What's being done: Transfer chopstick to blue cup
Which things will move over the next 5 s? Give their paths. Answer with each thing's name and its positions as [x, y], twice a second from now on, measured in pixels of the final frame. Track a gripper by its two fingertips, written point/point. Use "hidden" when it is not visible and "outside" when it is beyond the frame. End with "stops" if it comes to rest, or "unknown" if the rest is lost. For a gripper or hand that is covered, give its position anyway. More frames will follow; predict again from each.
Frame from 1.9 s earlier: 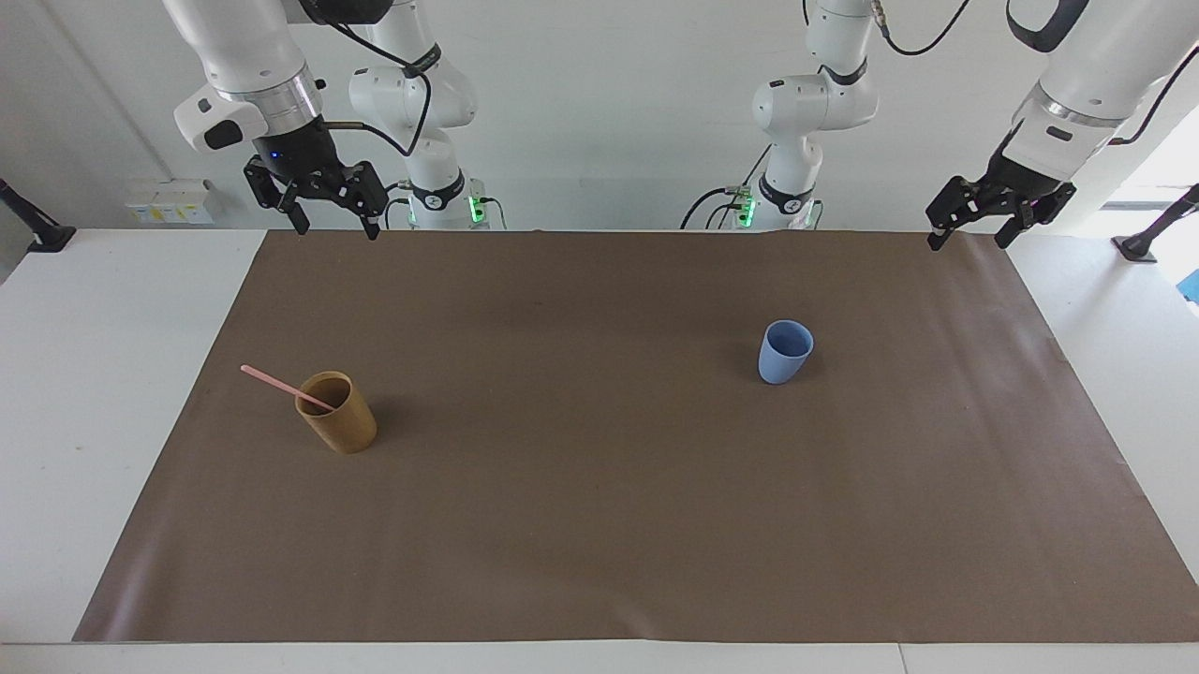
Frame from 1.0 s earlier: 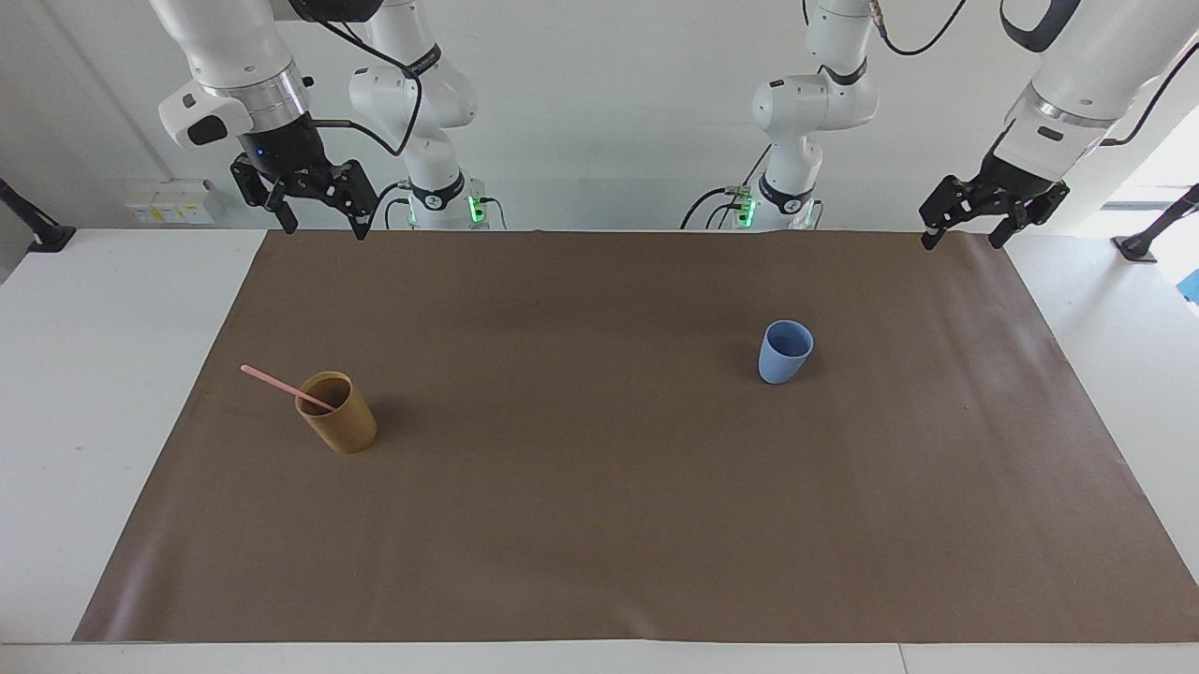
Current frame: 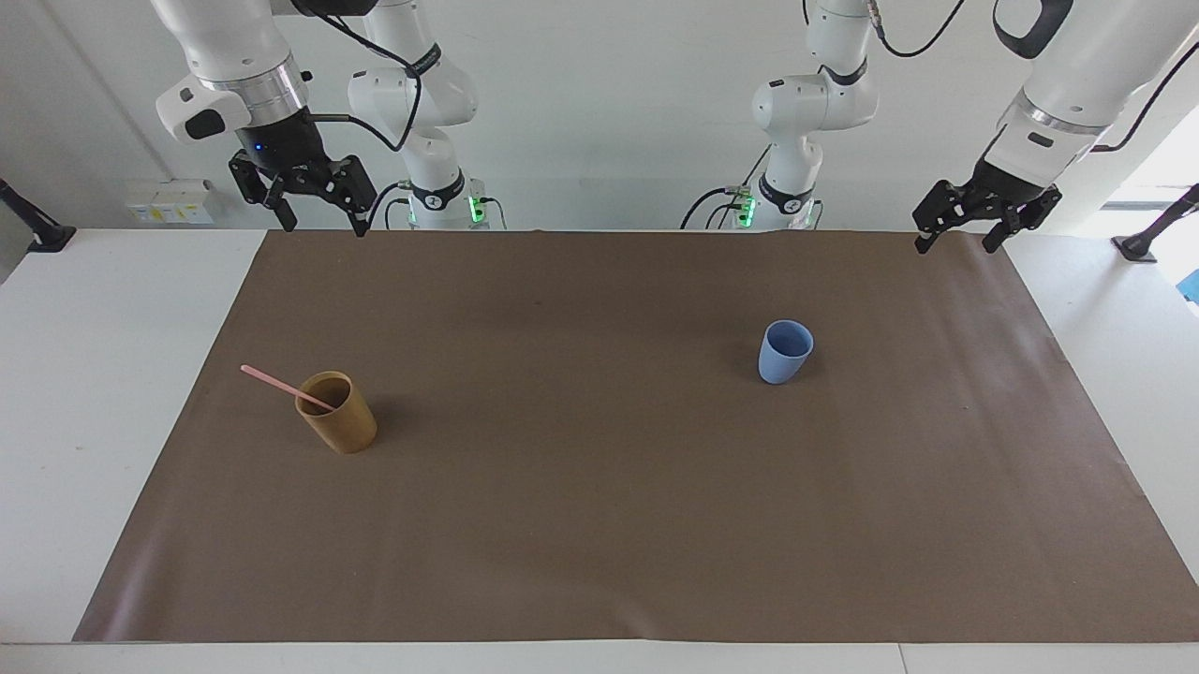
blue cup: [785, 352] [785, 352] [785, 352] [785, 352] [785, 352] [782, 351] [762, 348] [690, 348] [635, 348] [628, 349] [619, 353]
robot's left gripper: [925, 248]/[989, 247] [888, 278]/[948, 278] [839, 311]/[893, 309] [798, 327]/[847, 324] [784, 339]/[830, 337] [797, 342]/[801, 342] [804, 335]/[807, 336] [705, 342]/[708, 342] [649, 341]/[652, 341] [650, 347]/[652, 347] [639, 349]/[642, 349]
robot's right gripper: [294, 226]/[360, 231] [290, 230]/[356, 236] [291, 230]/[357, 236] [292, 232]/[358, 237] [292, 232]/[359, 237] [293, 233]/[359, 238] [286, 235]/[353, 240] [239, 260]/[310, 260] [207, 338]/[271, 327] [227, 380]/[277, 365] [256, 380]/[277, 373]

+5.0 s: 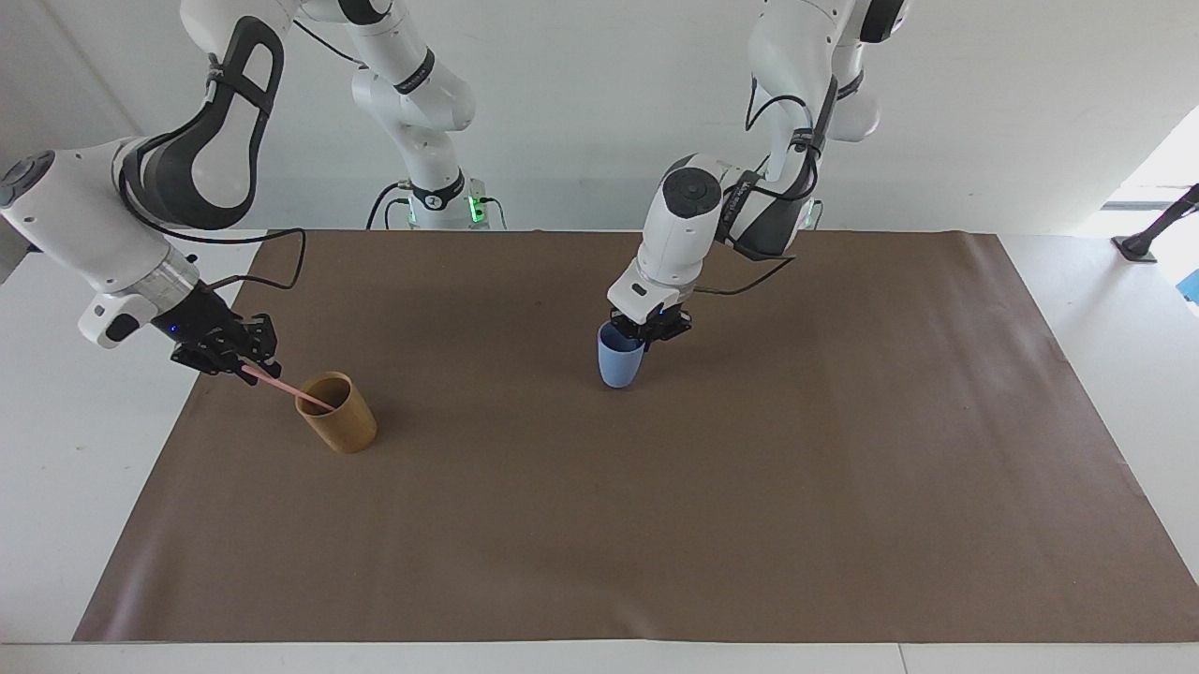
pink chopstick: [298, 393] [300, 393] [300, 395] [282, 350] [327, 321] [457, 302] [565, 289] [603, 286] [607, 306] [600, 315] [594, 322]
robot's left gripper: [640, 349]/[643, 349] [632, 343]/[635, 343] [624, 343]/[641, 344] [668, 323]/[723, 324] [777, 312]/[835, 312] [870, 292]/[931, 296] [921, 239]/[987, 244] [932, 228]/[998, 232] stops
robot's right gripper: [254, 380]/[278, 373] [267, 381]/[280, 376] [271, 379]/[276, 378] [250, 337]/[256, 335] [277, 274]/[283, 272] [454, 271]/[461, 270] [572, 258]/[578, 256] [595, 260]/[600, 258] [602, 286]/[607, 284] [593, 293]/[609, 288] [578, 295]/[623, 280]

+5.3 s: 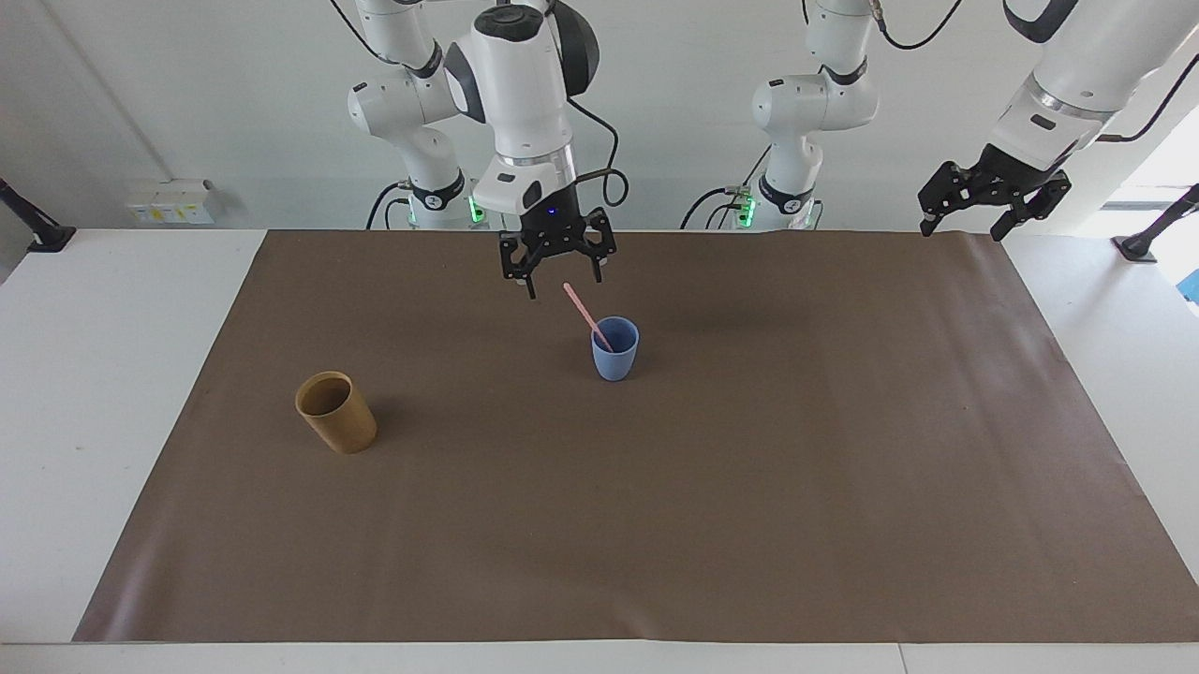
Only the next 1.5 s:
robot's right gripper: [535, 295]/[595, 280] [394, 267]/[461, 266] [322, 266]/[386, 274] [307, 266]/[370, 275]

